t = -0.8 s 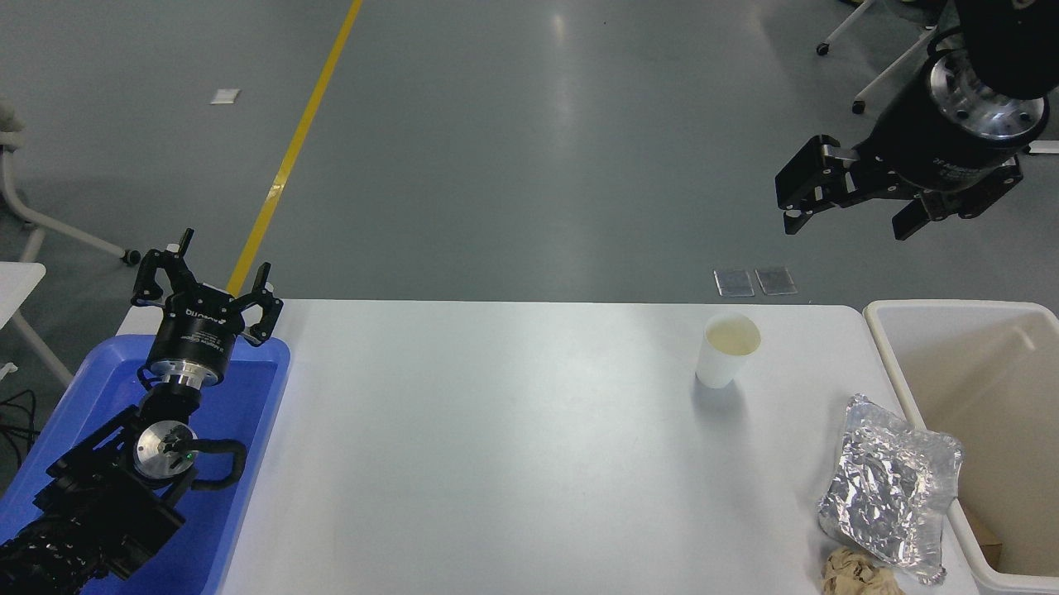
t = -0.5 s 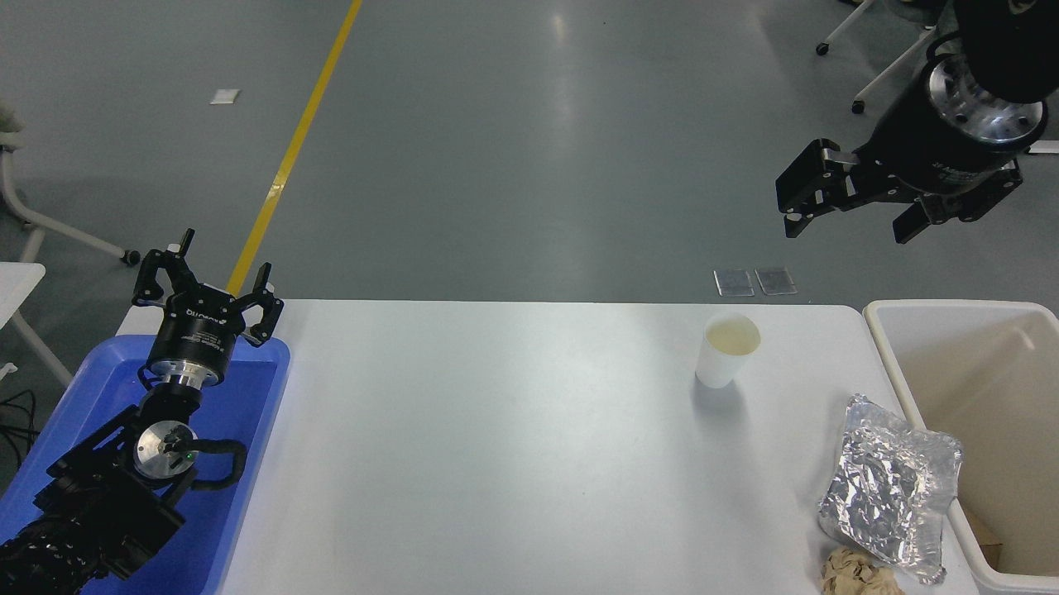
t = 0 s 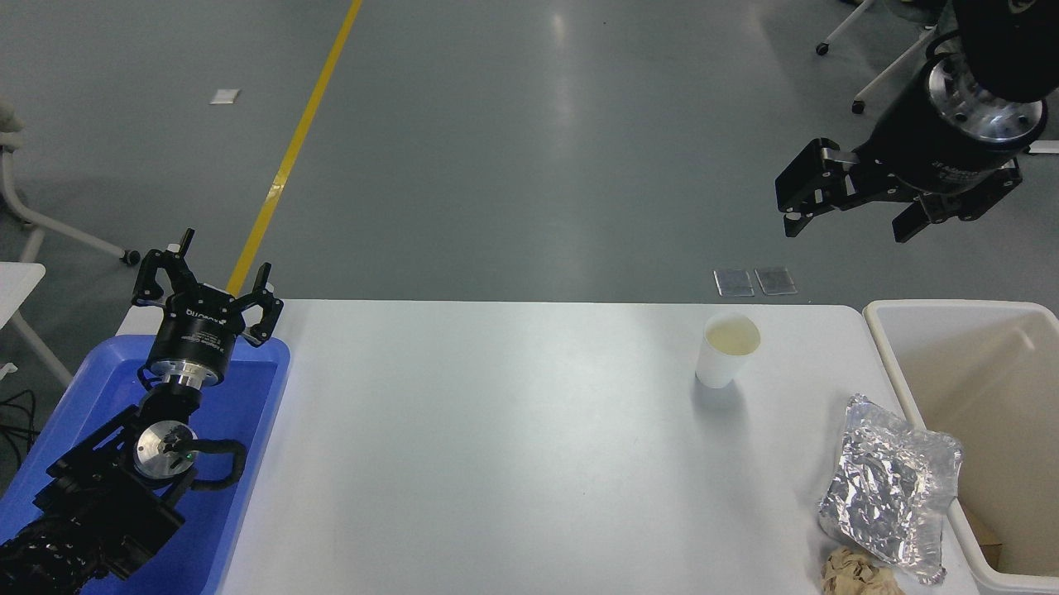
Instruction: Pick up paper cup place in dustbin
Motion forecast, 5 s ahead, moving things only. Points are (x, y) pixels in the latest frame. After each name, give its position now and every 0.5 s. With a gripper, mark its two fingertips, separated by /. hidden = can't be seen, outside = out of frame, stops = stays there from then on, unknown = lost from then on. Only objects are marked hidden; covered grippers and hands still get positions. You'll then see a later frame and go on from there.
robot's right gripper: (800, 235)/(901, 239) (800, 232)/(902, 236) (791, 232)/(891, 240) (773, 255)/(863, 265) (758, 260)/(833, 269) (737, 302)/(804, 308) (736, 321)/(802, 326) (736, 332)/(801, 336) (733, 335)/(792, 340) (737, 341)/(770, 345) (752, 351)/(752, 351)

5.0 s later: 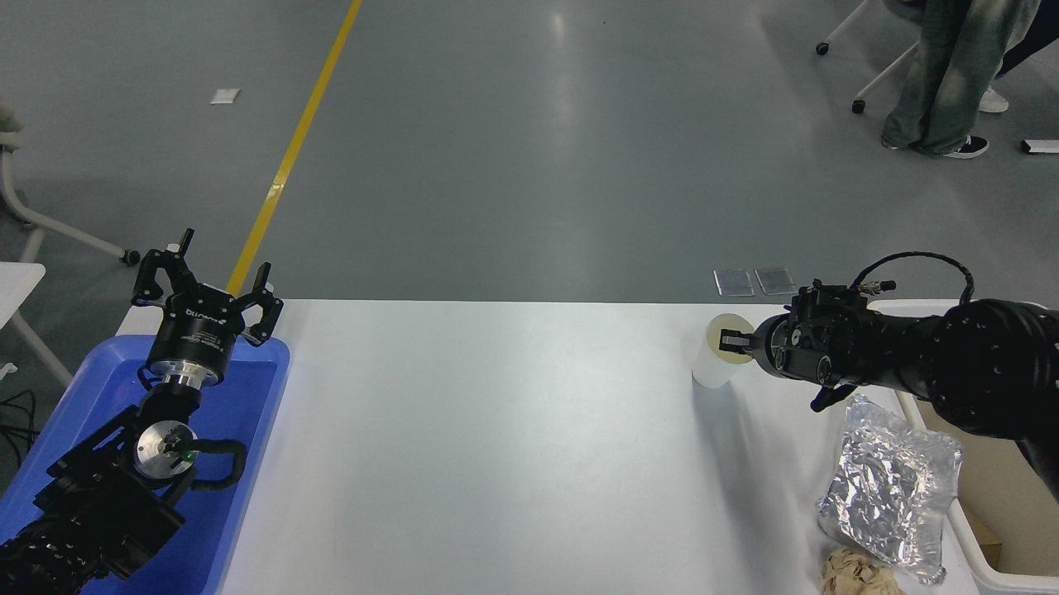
white paper cup: (723, 350) (738, 341) (750, 323) (768, 280) (793, 233) (943, 218) hidden hidden hidden hidden hidden
robot's right gripper: (752, 351)/(752, 351) (756, 351)/(756, 351) (784, 322)/(784, 322) (816, 264)/(816, 264) (839, 214)/(839, 214) (983, 204)/(983, 204) outside outside outside outside outside

